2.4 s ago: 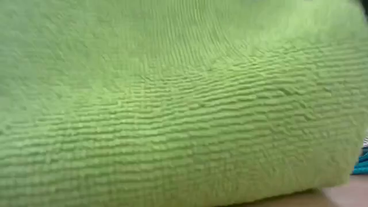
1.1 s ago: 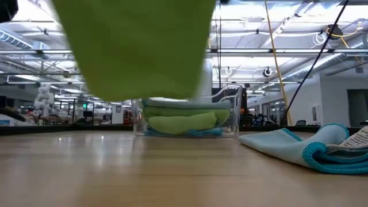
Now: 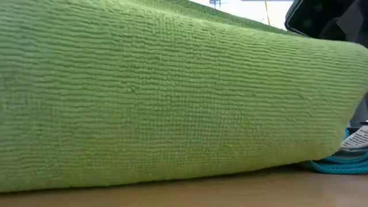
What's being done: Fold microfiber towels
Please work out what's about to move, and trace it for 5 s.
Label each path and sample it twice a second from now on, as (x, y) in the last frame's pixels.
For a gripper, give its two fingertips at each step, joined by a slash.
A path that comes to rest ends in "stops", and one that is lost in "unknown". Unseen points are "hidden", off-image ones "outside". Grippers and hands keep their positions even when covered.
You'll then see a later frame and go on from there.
green microfiber towel: (164, 95) (147, 111) (122, 122) (115, 137) (103, 133) (98, 131) (98, 131) (98, 131) (99, 132) (98, 132) (93, 118)
robot's left gripper: outside outside outside outside outside outside (44, 20)/(39, 6) (141, 48)/(139, 27) (153, 110)/(158, 101) (144, 126)/(144, 125) (120, 45)/(120, 44)
robot's right gripper: (353, 71)/(352, 72) (266, 88)/(266, 88) (224, 71)/(224, 71) (257, 86)/(252, 95) (226, 117)/(223, 123) (182, 133)/(183, 133) (179, 129)/(180, 129) (180, 131)/(181, 131) (190, 131)/(189, 128) (189, 127)/(188, 125) (183, 121)/(185, 121)

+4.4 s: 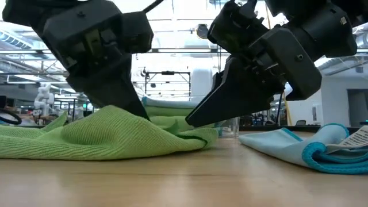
green microfiber towel: (99, 136) (95, 118) (87, 120) (83, 121) (87, 111) (93, 95) (93, 96) (92, 103) (92, 107) stops
robot's left gripper: (146, 130)/(146, 129) (131, 59)/(131, 59) (98, 44)/(98, 44) (98, 48)/(98, 47) (102, 45)/(102, 45) (97, 1)/(97, 0) outside (116, 15)/(116, 14) (122, 20)/(122, 20) (126, 26)/(126, 26) (126, 26)/(126, 26)
robot's right gripper: (188, 127)/(187, 125) (190, 129)/(190, 128) (162, 91)/(165, 98) (124, 133)/(129, 134) (129, 147)/(129, 147) (157, 86)/(157, 87) (166, 83)/(168, 86) (216, 60)/(213, 70) (213, 127)/(219, 133) (218, 132)/(222, 138) (194, 142)/(203, 147)

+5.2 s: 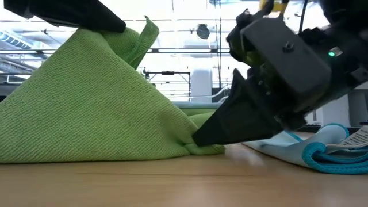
green microfiber towel: (90, 109) (90, 112) (94, 111) (98, 110) (96, 110) (95, 110) (95, 110) (95, 110) (94, 103) (95, 94) (102, 96)
robot's left gripper: (125, 27)/(125, 27) (123, 30)/(123, 30) (121, 30)/(121, 30) (118, 27)/(118, 27) (119, 27)/(119, 27) (120, 27)/(120, 27) (121, 28)/(121, 27) (120, 28)/(120, 28) (111, 23)/(111, 23) outside outside
robot's right gripper: (193, 146)/(198, 147) (199, 162)/(198, 162) (225, 163)/(223, 163) (243, 141)/(234, 138) (248, 129)/(245, 133) (232, 172)/(241, 173) (209, 157)/(222, 157) (209, 151)/(211, 151) (212, 126)/(212, 126) (208, 126)/(208, 125) (237, 124)/(236, 122)

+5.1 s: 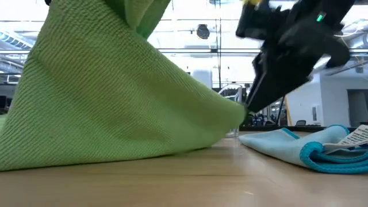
green microfiber towel: (103, 97) (111, 91) (126, 140) (129, 152) (129, 152) (129, 152) (140, 151) (147, 149) stops
light blue towel with teal trim: (313, 149) (328, 151) (340, 143) (338, 135) (336, 135) stops
robot's left gripper: outside outside outside (124, 101)/(120, 100) (93, 127)/(77, 128) outside outside (28, 60)/(12, 56) (25, 91)/(12, 90) (51, 98)/(23, 99) (26, 127)/outside
robot's right gripper: (248, 116)/(246, 114) (365, 157)/(344, 156) outside (320, 111)/(318, 113) (262, 66)/(259, 75) (201, 143)/(202, 143) (233, 152)/(232, 152) (234, 93)/(233, 93) (225, 68)/(225, 68) (243, 99)/(242, 99) (247, 85)/(247, 85)

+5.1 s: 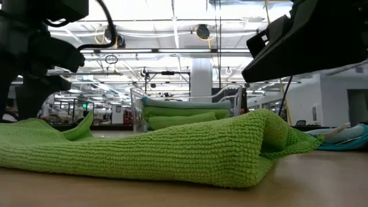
green microfiber towel: (147, 149) (147, 149) (145, 148) (141, 144) (138, 142) (137, 142) (142, 120) (151, 81) (155, 60) (155, 59) (155, 51)
robot's left gripper: (23, 129)/outside (10, 135)/outside outside outside outside outside outside outside outside outside outside
robot's right gripper: (244, 82)/(244, 82) (237, 77)/(237, 77) (307, 115)/(296, 121) (342, 119)/(306, 133) (337, 156)/(309, 170) (297, 149)/(286, 163) (285, 103)/(284, 103) outside outside outside outside

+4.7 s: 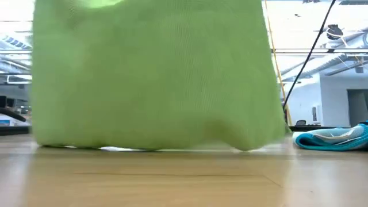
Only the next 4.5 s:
green microfiber towel: (154, 60) (155, 43) (149, 69) (144, 95) (124, 106) (109, 66) (45, 109) (32, 136) (32, 141) (32, 141)
robot's right gripper: outside outside outside (291, 20)/(291, 20) (259, 68)/(259, 68) outside outside (248, 25)/(244, 32) (133, 109)/(137, 112) (92, 129)/(98, 125)

